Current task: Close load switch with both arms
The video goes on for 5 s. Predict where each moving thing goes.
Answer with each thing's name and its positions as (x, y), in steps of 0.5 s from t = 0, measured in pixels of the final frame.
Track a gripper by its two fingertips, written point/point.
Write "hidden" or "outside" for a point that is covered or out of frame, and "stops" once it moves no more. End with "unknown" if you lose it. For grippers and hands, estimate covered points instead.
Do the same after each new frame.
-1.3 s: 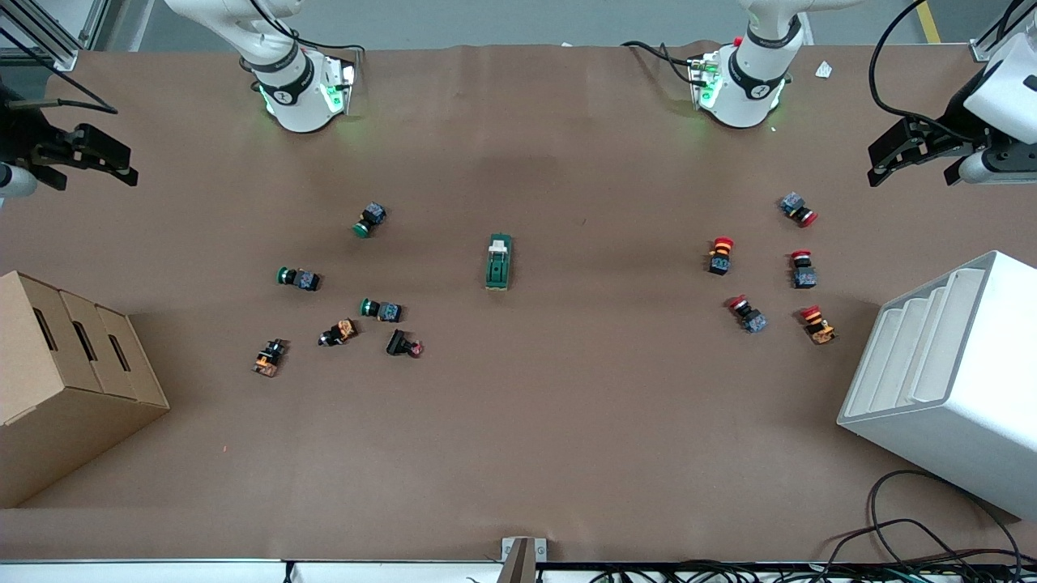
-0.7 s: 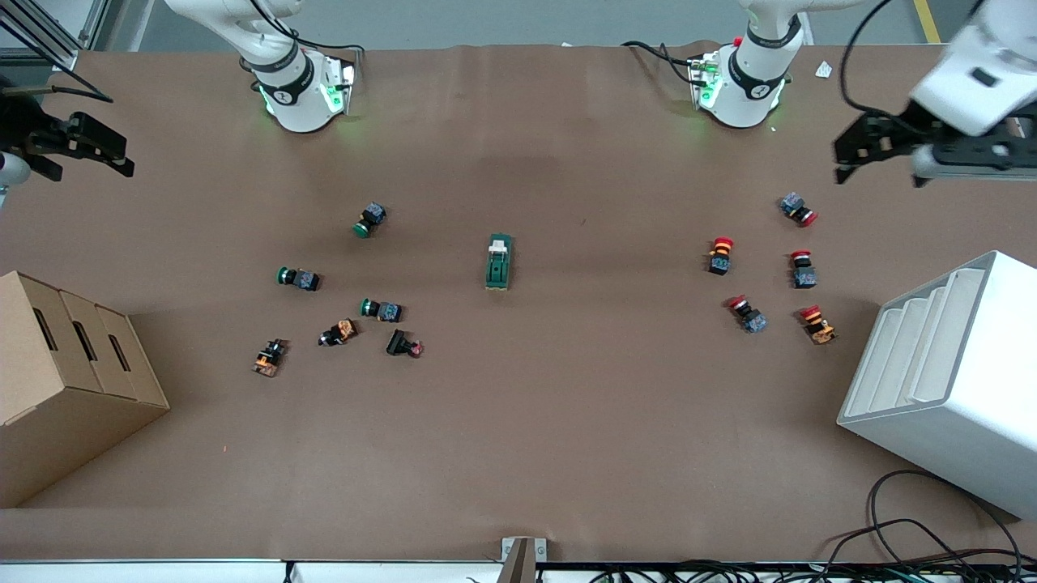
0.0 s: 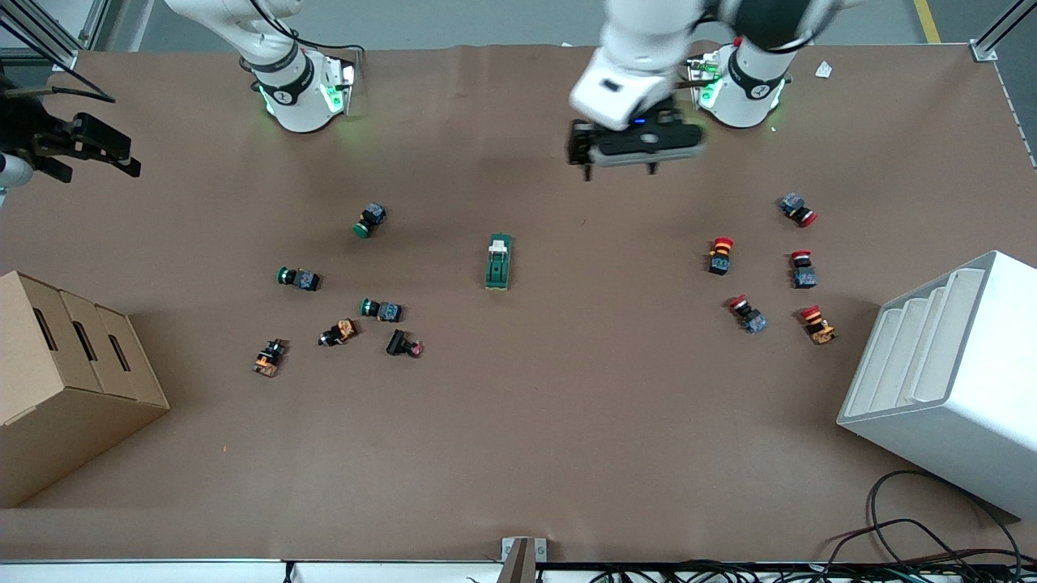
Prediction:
robot's left gripper: (591, 176)/(650, 170) (510, 175)/(559, 164) (483, 185)/(525, 173) (474, 206)/(515, 198) (481, 215)/(520, 211) (482, 233)/(521, 233) (483, 242)/(522, 244) stops
robot's right gripper: (74, 177)/(137, 171) (71, 178)/(135, 173) (88, 198)/(150, 192) (127, 223)/(181, 225) (239, 197)/(283, 227) (357, 211)/(385, 251) (453, 235)/(474, 273) (479, 237)/(500, 270) (492, 241)/(514, 270) (493, 245)/(514, 275) (492, 257)/(513, 290)

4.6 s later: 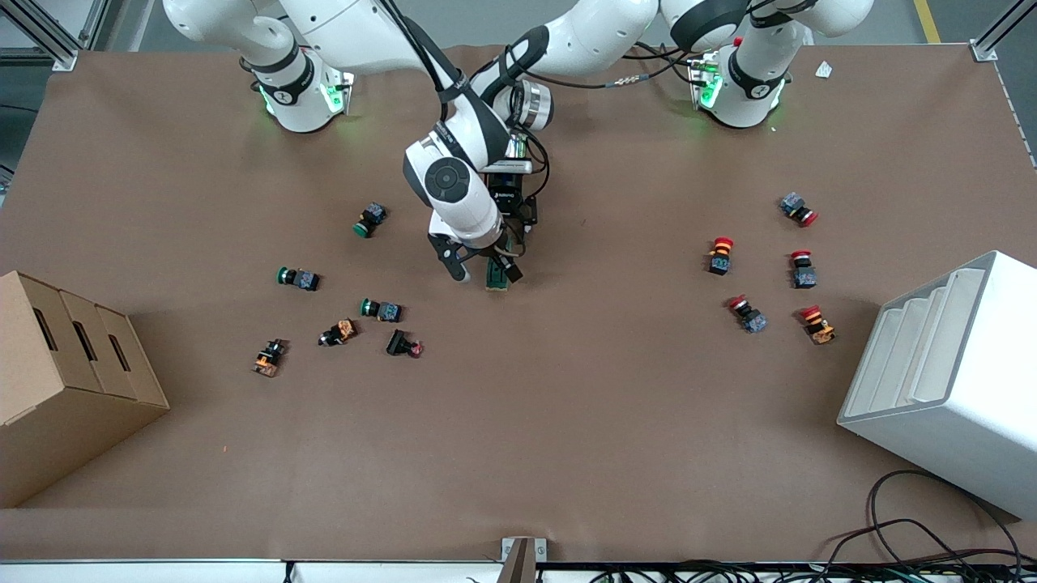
robot's left gripper: (483, 243)/(522, 244) (483, 243)/(522, 244) (483, 243)/(522, 244) (483, 243)/(522, 244) (483, 243)/(522, 244) (491, 242)/(528, 234) (468, 253)/(512, 239) (545, 286)/(602, 270) (682, 308)/(744, 288) (782, 294)/(851, 280) (851, 238)/(924, 234)
robot's right gripper: (493, 245)/(514, 275) (492, 262)/(512, 295) (497, 271)/(517, 304) (498, 278)/(519, 311) (480, 304)/(502, 336) (356, 316)/(393, 343) (206, 311)/(257, 317) (102, 285)/(163, 287) (51, 270)/(113, 275) stops

